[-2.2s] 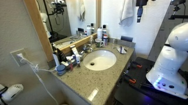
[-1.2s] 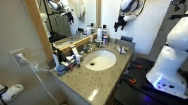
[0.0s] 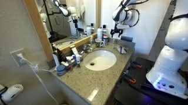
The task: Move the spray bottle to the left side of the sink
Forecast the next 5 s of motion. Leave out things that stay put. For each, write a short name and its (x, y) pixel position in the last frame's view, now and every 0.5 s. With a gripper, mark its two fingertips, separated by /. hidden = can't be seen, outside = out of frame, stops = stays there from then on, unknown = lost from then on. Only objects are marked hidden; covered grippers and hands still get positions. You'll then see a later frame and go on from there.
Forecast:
small clear spray bottle: (113, 44) (113, 44) (113, 44) (113, 43) (113, 41) (113, 40) (109, 41) (106, 45) (101, 50) (96, 54) (90, 58)
gripper: (119, 37)/(113, 37) (118, 40)/(111, 40) (116, 41)/(112, 41) (115, 42)/(113, 42) (115, 41)/(113, 41) (114, 36)/(112, 36) (110, 35)/(108, 36) (106, 41)/(104, 42) (101, 47)/(100, 48) (95, 50)/(94, 51) (88, 55)/(87, 56)

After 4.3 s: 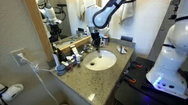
small clear spray bottle: (99, 52) (92, 56) (86, 61) (80, 65) (77, 65) (75, 64) (75, 64) stops
gripper: (98, 49)/(97, 50) (91, 52)/(91, 54) (84, 57)/(84, 58) (79, 59)/(79, 60) (75, 59)/(75, 61) (74, 59)/(74, 60) (75, 59)/(75, 61) (76, 58)/(75, 62) (76, 57)/(75, 62) (74, 55)/(73, 61) (73, 53)/(71, 59)

